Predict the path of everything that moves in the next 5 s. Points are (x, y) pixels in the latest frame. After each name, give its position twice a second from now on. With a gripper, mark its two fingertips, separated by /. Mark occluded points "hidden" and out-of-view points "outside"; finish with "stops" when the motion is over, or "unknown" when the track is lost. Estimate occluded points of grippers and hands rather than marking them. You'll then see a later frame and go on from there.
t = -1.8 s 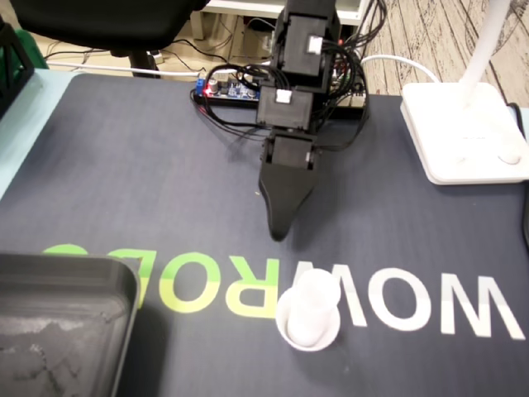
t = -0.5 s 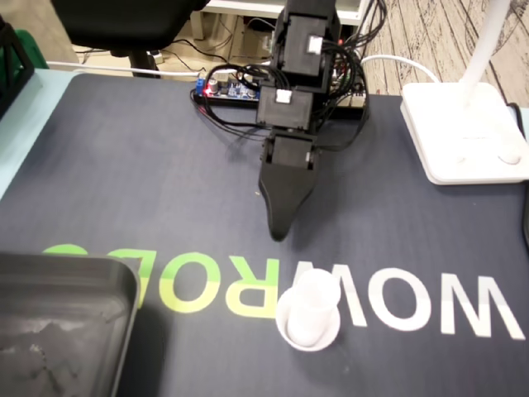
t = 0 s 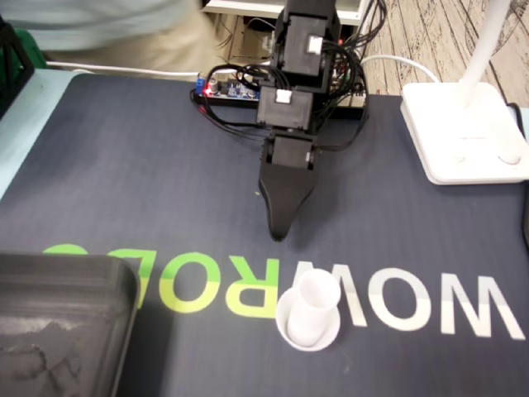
black robot gripper: (278, 237)/(279, 240) (278, 237)/(279, 240) (278, 237)/(279, 240) (279, 237)/(279, 240) (281, 239)/(282, 242) (283, 250)/(319, 252) (284, 261)/(357, 261) (284, 286)/(376, 285) (282, 330)/(366, 330) (284, 339)/(353, 341) (285, 348)/(341, 352)

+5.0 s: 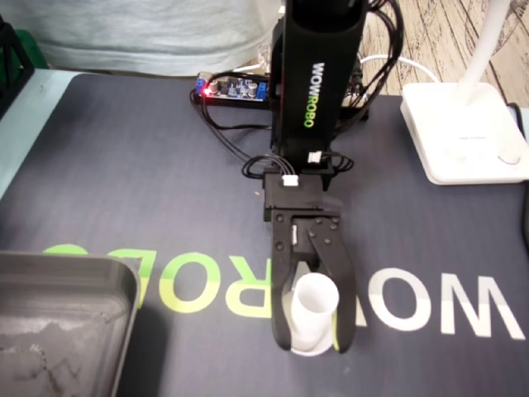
tall white cup: (312, 311) (312, 298) (311, 285) (93, 301) hidden hidden hidden (225, 280) (298, 280) (330, 296) (319, 308)
black robot gripper: (285, 348)/(341, 352) (288, 336)/(338, 339) (291, 324)/(336, 327) (48, 323)/(56, 334) outside outside outside (197, 327)/(236, 337) (275, 332)/(318, 338) (309, 347)/(351, 350) (303, 345)/(355, 345)

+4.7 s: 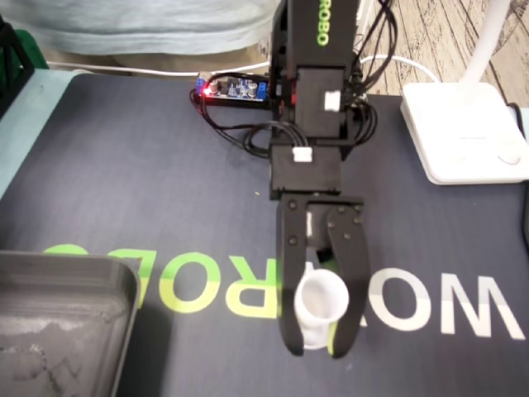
black robot gripper: (298, 354)/(336, 356) (307, 338)/(367, 338) (316, 322)/(397, 320) (309, 296)/(370, 295) (298, 267)/(329, 268) (286, 238)/(288, 241) stops

